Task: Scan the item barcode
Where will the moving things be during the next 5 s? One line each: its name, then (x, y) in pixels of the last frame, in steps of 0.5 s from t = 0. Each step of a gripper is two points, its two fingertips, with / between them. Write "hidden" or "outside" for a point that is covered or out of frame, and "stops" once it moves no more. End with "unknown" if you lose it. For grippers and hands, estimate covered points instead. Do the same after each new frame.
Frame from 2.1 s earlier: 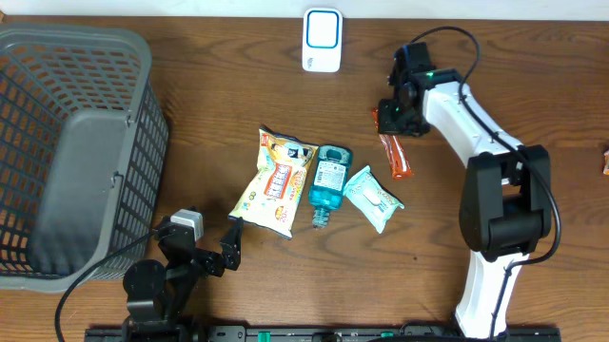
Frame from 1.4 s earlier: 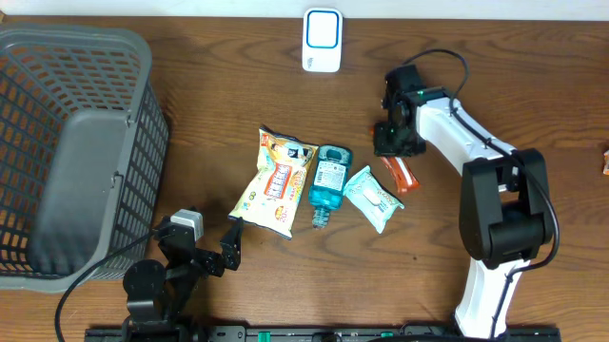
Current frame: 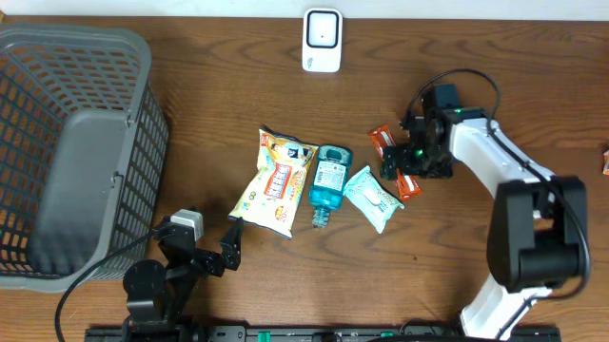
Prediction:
red snack bar: (394, 162) (397, 161) (398, 150) (362, 147) (346, 176) (350, 191) (353, 205) stops
robot's right gripper: (383, 172)/(420, 171) (402, 172)/(403, 171) (401, 164)/(401, 164) (363, 134)/(363, 134) (357, 185)/(357, 185) (351, 213)/(366, 201) (338, 197)/(383, 189) (335, 228)/(363, 226) (342, 228)/(368, 229) (341, 216)/(367, 218) (341, 216)/(357, 219)

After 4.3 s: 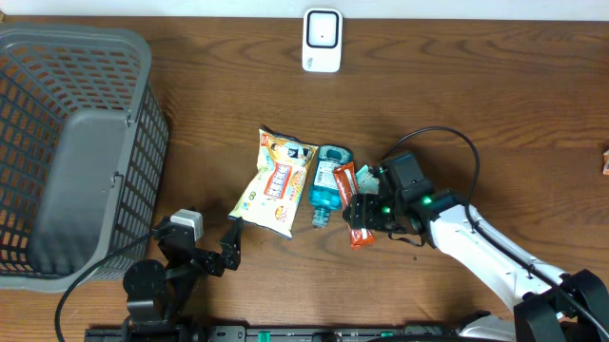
robot's right gripper: (345, 214)/(374, 217) (337, 216)/(359, 219) (348, 225)/(348, 225) (350, 223)/(350, 223) (352, 222)/(352, 222) (344, 224)/(344, 224) (349, 216)/(349, 216) (356, 216)/(356, 216) (345, 210)/(367, 190) (336, 197)/(385, 193) (345, 218)/(384, 211)

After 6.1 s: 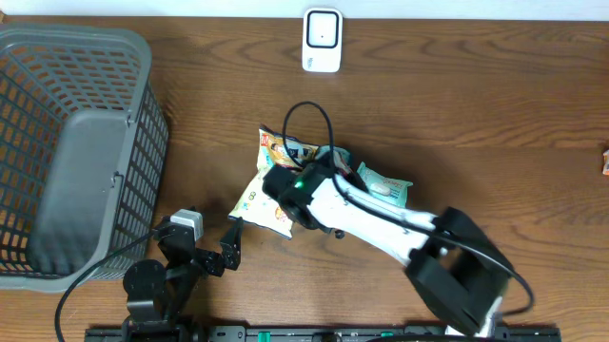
red snack bar: (325, 181) hidden (319, 179) hidden hidden (316, 47) (320, 44) (348, 49) (448, 75) (537, 116) hidden
robot's right gripper: (362, 192)/(362, 192) (332, 165)/(332, 165) (320, 178)/(320, 178) (320, 148)/(320, 148) (317, 61)/(317, 61) (304, 43)/(304, 43) (315, 43)/(315, 43) (325, 73)/(325, 73) (479, 52)/(479, 52) (588, 144)/(588, 144) (556, 111)/(603, 132)

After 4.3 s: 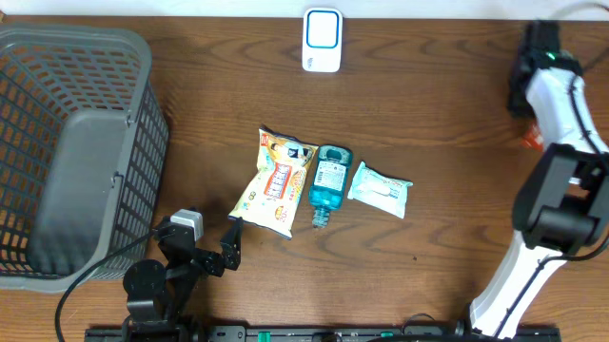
red snack bar: (537, 116) hidden hidden (588, 167) stops
pale teal wipes packet: (381, 190) (381, 190) (381, 190) (381, 190) (381, 190) (381, 190) (380, 191) (377, 188) (373, 190) (369, 184) (363, 170)
robot's right gripper: (556, 115)/(556, 115) (574, 142)/outside (480, 56)/(520, 77) (403, 118)/(446, 132) (388, 162)/(432, 171) (382, 185)/(407, 189) (391, 195)/(391, 195) (389, 201)/(389, 201) (380, 204)/(380, 204) (377, 199)/(377, 199) (370, 177)/(370, 177)

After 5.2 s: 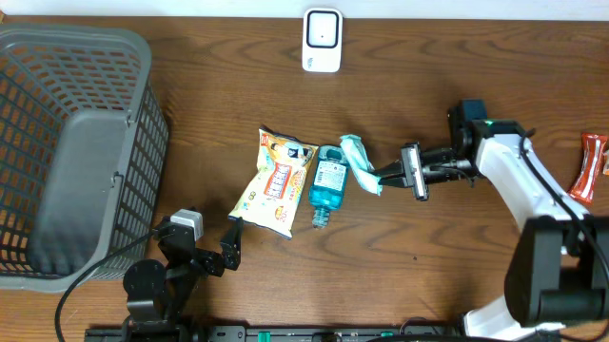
pale teal wipes packet: (361, 164) (353, 171) (341, 190) (363, 195) (368, 196) (368, 196) (372, 192) (383, 186) hidden (341, 214) (333, 211)
robot's right gripper: (367, 177)/(367, 177) (356, 173)/(356, 173) (358, 194)/(366, 194) (371, 193)/(396, 192) (351, 206)/(378, 190) (348, 210)/(382, 179) (359, 217)/(380, 191) (380, 198)/(380, 198) (351, 206)/(351, 206) (343, 219)/(343, 219) (337, 218)/(337, 218)

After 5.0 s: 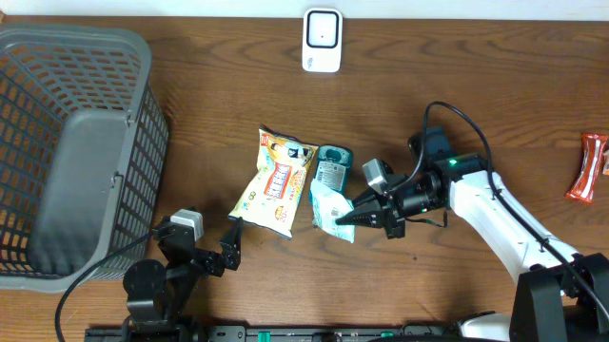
pale teal wipes packet: (333, 211) (345, 155) (357, 99) hidden hidden hidden hidden (580, 128) stops
robot's right gripper: (337, 218)/(337, 218) (340, 140)/(340, 140) (350, 99)/(350, 99) (344, 45)/(344, 45) (338, 44)/(338, 44) (397, 79)/(397, 79) (547, 93)/(547, 93) (561, 117)/(607, 132) (545, 36)/(588, 69) (364, 100)/(408, 117) (312, 176)/(356, 174)

